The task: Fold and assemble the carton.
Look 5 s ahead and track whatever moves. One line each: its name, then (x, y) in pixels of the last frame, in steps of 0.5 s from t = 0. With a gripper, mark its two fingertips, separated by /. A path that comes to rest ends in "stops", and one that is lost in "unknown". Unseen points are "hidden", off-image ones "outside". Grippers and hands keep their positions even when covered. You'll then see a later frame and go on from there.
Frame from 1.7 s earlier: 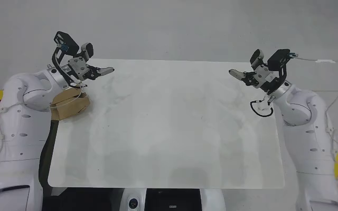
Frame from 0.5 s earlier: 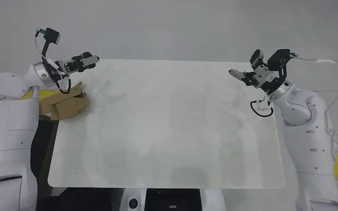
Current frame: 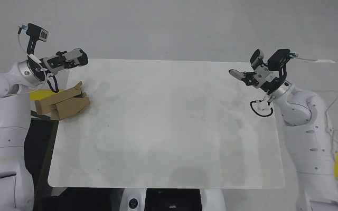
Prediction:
brown cardboard carton: (66, 102) (66, 102) (66, 102) (66, 102) (66, 102) (66, 102) (66, 102) (66, 98) (66, 91) (66, 84) (82, 84)
robot's left gripper: (86, 56)/(80, 52) (82, 52)/(73, 47) (49, 58)/(26, 47) (22, 70)/outside (8, 87)/outside (18, 106)/(18, 90) (33, 112)/(34, 96) (45, 110)/(47, 96) (46, 96)/(46, 95) (39, 81)/(39, 81) (32, 67)/(32, 67)

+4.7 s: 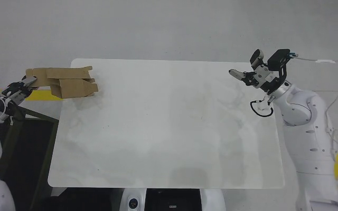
brown cardboard carton: (67, 82) (90, 85) (114, 88) (137, 94) (152, 113) (159, 120) (159, 121) (160, 121) (160, 121) (161, 121) (165, 121)
robot's left gripper: (36, 77)/(36, 77) (33, 60)/(33, 60) (71, 54)/(71, 54) (118, 72)/(118, 72) (143, 91)/(143, 91) (152, 94)/(152, 94) (152, 95)/(152, 95) (152, 95)/(152, 95) (152, 95)/(152, 95) (152, 95)/(152, 95) (157, 96)/(157, 96)
robot's right gripper: (229, 73)/(251, 52) (229, 73)/(251, 52) (229, 73)/(251, 52) (229, 73)/(251, 52) (229, 73)/(251, 52) (229, 73)/(251, 52) (229, 73)/(251, 52) (229, 73)/(251, 52) (229, 73)/(251, 52) (218, 84)/(235, 62) (201, 100)/(207, 80)

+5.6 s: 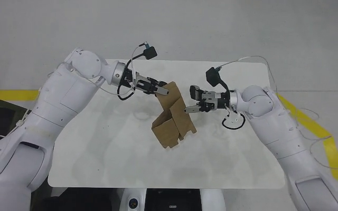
brown cardboard carton: (173, 117) (174, 117) (175, 117) (175, 115) (176, 98) (179, 85) (181, 82) (183, 81) (179, 80) (178, 95) (177, 110)
robot's left gripper: (168, 93)/(168, 93) (171, 94)/(171, 94) (172, 95)/(172, 95) (167, 88)/(171, 94) (155, 76)/(159, 85) (159, 87)/(162, 96) (161, 92)/(165, 100) (166, 97)/(166, 98) (163, 96)/(163, 96) (157, 104)/(157, 104) (158, 122)/(158, 122)
robot's right gripper: (186, 112)/(188, 92) (180, 119)/(179, 99) (174, 113)/(174, 107) (174, 109)/(174, 109) (179, 91)/(179, 91) (186, 76)/(185, 76) (188, 73)/(188, 73) (189, 73)/(189, 72) (197, 74)/(195, 67) (208, 93)/(208, 82) (205, 107)/(204, 97)

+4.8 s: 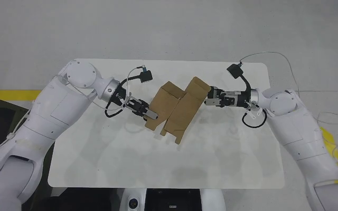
brown cardboard carton: (177, 108) (178, 113) (178, 117) (181, 111) (187, 92) (186, 84) stops
robot's left gripper: (157, 118)/(157, 118) (159, 125)/(159, 125) (159, 125)/(159, 125) (158, 115)/(160, 117) (153, 96)/(153, 97) (159, 90)/(156, 88) (160, 88)/(152, 85) (158, 84)/(152, 77) (158, 85)/(154, 77) (161, 85)/(161, 80) (161, 86)/(162, 85)
robot's right gripper: (206, 103)/(205, 93) (201, 113)/(199, 102) (194, 110)/(193, 107) (195, 104)/(195, 104) (203, 89)/(202, 89) (201, 83)/(201, 83) stops

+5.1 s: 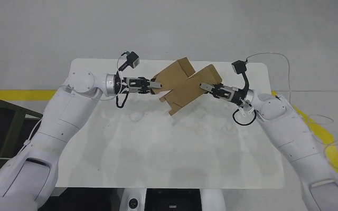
brown cardboard carton: (186, 85) (186, 85) (177, 85) (174, 95) (176, 100) (179, 103) (182, 103) (184, 104) (186, 103) stops
robot's left gripper: (162, 86)/(162, 86) (162, 87)/(162, 86) (161, 86)/(161, 86) (159, 99)/(159, 99) (163, 102)/(164, 102) (165, 104)/(165, 104) (166, 105)/(166, 105) (167, 106)/(167, 106) (165, 107)/(168, 108) (165, 103)/(166, 106) (171, 106)/(169, 109)
robot's right gripper: (200, 84)/(200, 84) (199, 84)/(199, 84) (209, 83)/(211, 78) (204, 106)/(199, 90) (189, 104)/(187, 97) (190, 99)/(189, 93) (185, 102)/(184, 96) (181, 104)/(180, 99) (181, 101)/(181, 101) (184, 99)/(184, 99) (180, 100)/(180, 100)

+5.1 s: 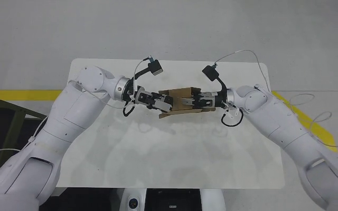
brown cardboard carton: (185, 102) (185, 102) (189, 99) (187, 101) (186, 104) (188, 100) (186, 94) (185, 89) (182, 84) (181, 83) (181, 80)
robot's left gripper: (171, 106)/(170, 109) (172, 105)/(172, 107) (170, 103)/(170, 103) (165, 99)/(165, 98) (166, 100)/(165, 99) (166, 100)/(164, 99) (166, 103)/(166, 102) (168, 103)/(166, 102) (168, 103)/(167, 101) (169, 105)/(168, 102) (168, 102)/(167, 99)
robot's right gripper: (179, 101)/(179, 100) (177, 101)/(177, 101) (183, 98)/(183, 98) (179, 108)/(179, 107) (178, 110)/(178, 110) (183, 99)/(183, 99) (182, 93)/(181, 93) (181, 88)/(181, 88) (179, 83)/(179, 83) (177, 84)/(177, 84) (175, 87)/(175, 87)

